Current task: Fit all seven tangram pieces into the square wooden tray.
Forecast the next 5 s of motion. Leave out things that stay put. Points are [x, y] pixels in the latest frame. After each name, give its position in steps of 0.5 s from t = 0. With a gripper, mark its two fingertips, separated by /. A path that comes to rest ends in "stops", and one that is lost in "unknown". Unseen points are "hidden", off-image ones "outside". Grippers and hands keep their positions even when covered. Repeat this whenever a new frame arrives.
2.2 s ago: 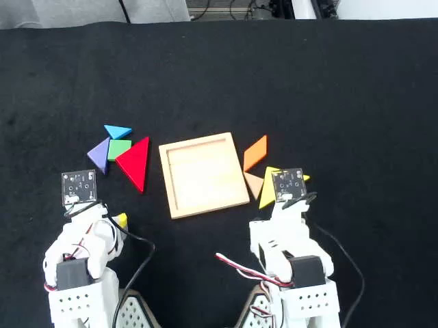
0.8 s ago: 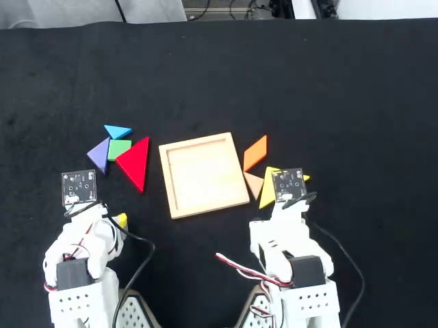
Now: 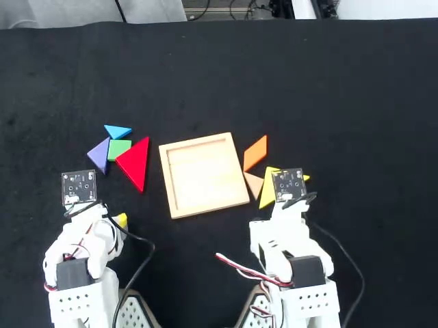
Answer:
left gripper: [103, 220]/[124, 215] [103, 220]/[124, 215] [103, 220]/[124, 215] [103, 220]/[124, 215] [103, 220]/[124, 215] [103, 220]/[124, 215] [95, 202]/[123, 196] [87, 185]/[122, 177] [82, 168]/[123, 158] [91, 151]/[132, 144] [100, 141]/[142, 137]
right gripper: [258, 219]/[275, 218] [258, 219]/[275, 218] [258, 219]/[275, 218] [257, 219]/[274, 218] [255, 219]/[272, 218] [255, 219]/[272, 218] [272, 192]/[294, 190] [288, 165]/[315, 163] [297, 141]/[329, 138] [279, 129]/[311, 123] [262, 121]/[293, 114]

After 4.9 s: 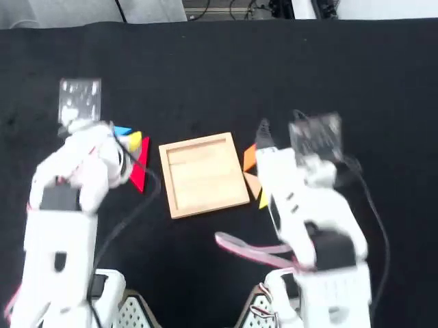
large red triangle: [136, 163] [136, 163] [136, 163] [136, 163] [137, 163] [139, 164] [139, 164] [139, 163] [142, 166] [141, 169] [137, 174]
left gripper: [97, 138]/[140, 133] [110, 154]/[150, 154] [112, 159]/[150, 160] [109, 161]/[153, 161] [111, 163]/[158, 165] [114, 164]/[158, 169] [115, 163]/[155, 171] [115, 163]/[155, 167] [118, 165]/[155, 170] [118, 166]/[155, 170] [115, 172]/[153, 173]
right gripper: [265, 119]/[296, 111] [251, 129]/[280, 125] [245, 133]/[273, 131] [244, 133]/[272, 131] [244, 133]/[272, 131] [244, 133]/[272, 131] [244, 133]/[272, 131] [240, 135]/[268, 133] stops

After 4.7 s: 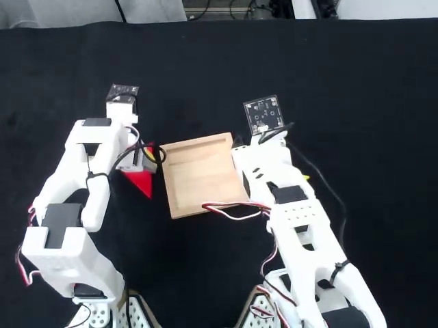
large red triangle: [140, 170] [136, 176] [131, 182] [127, 189] [127, 193] [127, 193] [127, 193] [127, 193] [130, 194] [134, 195] [139, 196]
square wooden tray: [204, 176] [204, 176] [204, 176] [204, 176] [204, 176] [203, 175] [203, 175] [203, 175] [209, 176] [220, 177] [231, 178]
large yellow triangle: [279, 184] [279, 184] [279, 184] [279, 184] [279, 184] [279, 184] [279, 184] [279, 184] [283, 185] [291, 186] [299, 187]
left gripper: [117, 167]/[155, 172] [114, 176]/[151, 175] [111, 185]/[146, 178] [104, 194]/[144, 181] [106, 186]/[152, 170] [120, 172]/[165, 160] [114, 173]/[158, 160] [111, 175]/[156, 162] [115, 179]/[159, 169] [115, 188]/[157, 181] [114, 196]/[156, 193]

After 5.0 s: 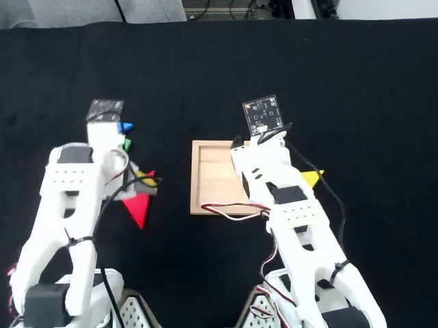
left gripper: [114, 196]/[156, 193] [107, 200]/[158, 202] [109, 197]/[159, 202] [112, 194]/[159, 200] [113, 195]/[153, 200] [113, 195]/[152, 199] [109, 201]/[154, 198] [109, 204]/[156, 198] [115, 202]/[158, 198] stops

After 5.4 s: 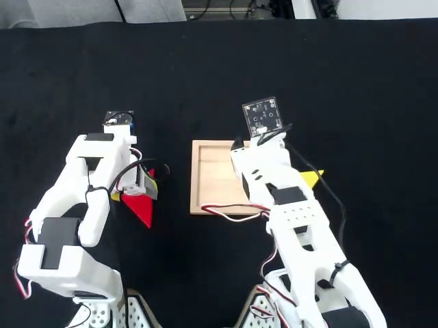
large red triangle: [141, 197] [140, 196] [151, 184] [217, 188] [233, 194] [233, 195] [233, 195] [233, 195] [233, 195] [233, 195] [231, 199]
left gripper: [118, 200]/[157, 199] [116, 199]/[155, 197] [131, 185]/[164, 192] [191, 165]/[204, 183] [195, 146]/[207, 171] [157, 151]/[176, 163] [112, 162]/[139, 156] [85, 169]/[116, 153] stops
right gripper: [238, 137]/[266, 134] [238, 137]/[266, 134] [256, 135]/[283, 134] [316, 126]/[339, 139] [324, 122]/[347, 138] [298, 146]/[314, 149] [267, 175]/[274, 163] [245, 199]/[249, 177] [239, 215]/[244, 190] [238, 215]/[243, 190] [235, 214]/[238, 191]

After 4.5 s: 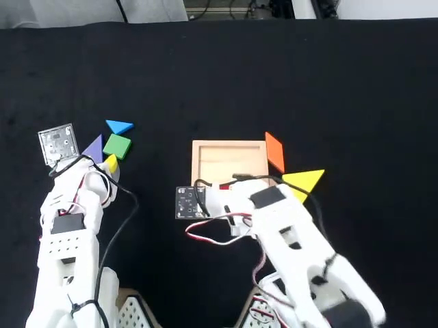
large red triangle: [233, 195] [231, 199] [228, 203] [225, 202] [224, 199] [224, 197] [224, 198] [226, 199] [232, 204] [232, 204] [228, 206]
square wooden tray: [231, 178] [229, 181] [227, 183] [225, 183] [224, 181] [224, 180] [224, 181] [225, 182] [229, 185] [229, 185] [226, 188]
right gripper: [238, 215]/[243, 190] [235, 214]/[238, 191] [232, 214]/[232, 193] [230, 210]/[229, 191] [229, 202]/[228, 186] [235, 174]/[235, 159] [217, 173]/[224, 161] [222, 181]/[229, 170] [229, 181]/[235, 170] [234, 183]/[240, 172] [227, 190]/[233, 179]

